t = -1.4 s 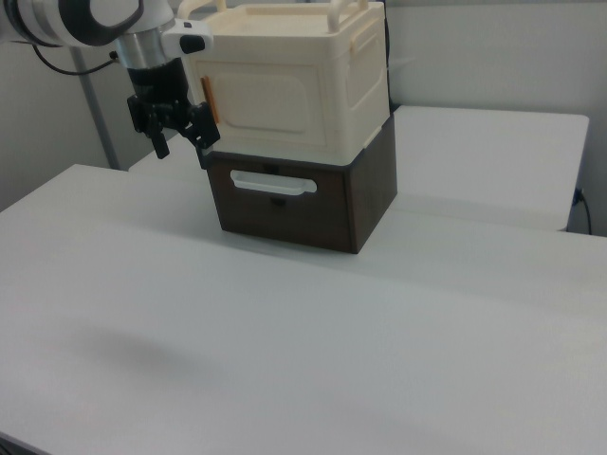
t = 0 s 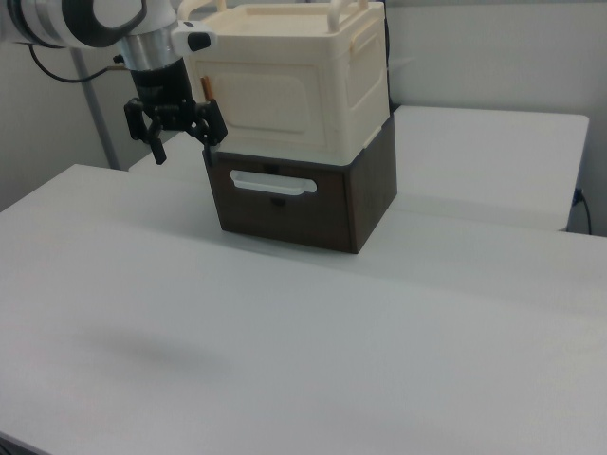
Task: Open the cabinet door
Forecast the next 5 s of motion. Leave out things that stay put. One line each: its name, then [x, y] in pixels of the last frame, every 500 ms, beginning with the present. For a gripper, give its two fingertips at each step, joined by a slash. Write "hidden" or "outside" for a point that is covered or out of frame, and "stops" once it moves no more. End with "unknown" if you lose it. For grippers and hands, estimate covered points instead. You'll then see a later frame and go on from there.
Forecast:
gripper: [213, 165]/[166, 162] [223, 146]/[175, 148] [219, 112]/[184, 113] [214, 93]/[195, 91] [202, 81]/[186, 80] [208, 90]/[192, 89] [211, 92]/[195, 90] [214, 87]/[201, 86] [210, 87]/[204, 86] [207, 89]/[201, 89] [201, 95]/[195, 94]

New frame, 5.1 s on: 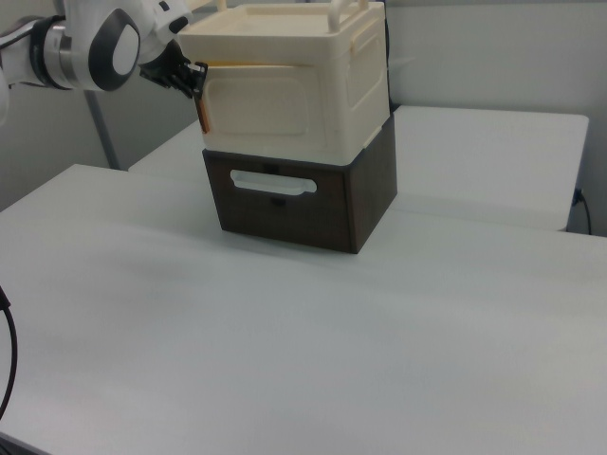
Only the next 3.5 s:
cream cabinet door with orange handle: [261, 106] [266, 111] [274, 117] [289, 124] [304, 131] [313, 136] stops
gripper: [200, 95]/[194, 95] [216, 111]/[196, 110] [243, 135]/[207, 134] [301, 157]/[253, 154] [305, 160]/[254, 153] [246, 154]/[198, 146] [204, 160]/[158, 153] [211, 167]/[166, 160]

